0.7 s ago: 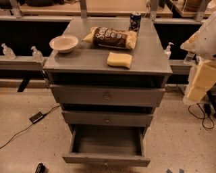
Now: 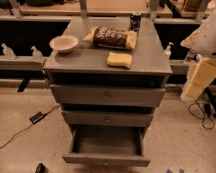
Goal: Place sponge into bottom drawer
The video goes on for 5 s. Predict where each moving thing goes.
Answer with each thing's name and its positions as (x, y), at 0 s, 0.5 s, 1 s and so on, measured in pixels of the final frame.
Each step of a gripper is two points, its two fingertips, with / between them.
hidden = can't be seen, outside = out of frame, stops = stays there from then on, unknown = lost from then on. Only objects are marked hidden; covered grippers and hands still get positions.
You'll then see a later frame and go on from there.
yellow sponge: (119, 60) (119, 60) (119, 60) (119, 60) (119, 60) (119, 60) (119, 60) (119, 61) (119, 60) (121, 60) (122, 56)
robot gripper: (185, 99)/(181, 44) (165, 76)/(165, 32) (145, 53)/(149, 20) (127, 55)/(129, 26) (120, 58)/(122, 31) (117, 67)/(120, 41) (117, 68)/(119, 47) (116, 67)/(119, 51) (116, 66)/(119, 52) (118, 67)/(121, 53) (119, 64)/(122, 49)

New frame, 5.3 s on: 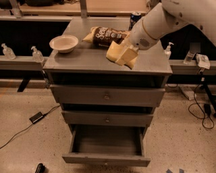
yellow sponge: (122, 55) (118, 82) (115, 113) (114, 120) (116, 123) (122, 134) (123, 137) (126, 137) (131, 138) (130, 140) (129, 141)
robot gripper: (118, 64)/(121, 48) (114, 89)/(117, 74) (111, 120)/(114, 105) (111, 127)/(113, 112) (113, 130)/(114, 116) (119, 141)/(119, 127) (121, 144)/(121, 130) (123, 144)/(123, 130) (129, 145)/(129, 132) (128, 146)/(128, 134) (127, 146)/(127, 134)

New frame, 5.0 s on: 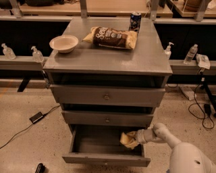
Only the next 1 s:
yellow sponge: (129, 141) (127, 142) (122, 147)
robot gripper: (127, 146)/(127, 134) (127, 148)/(127, 133) (128, 154)/(128, 128)

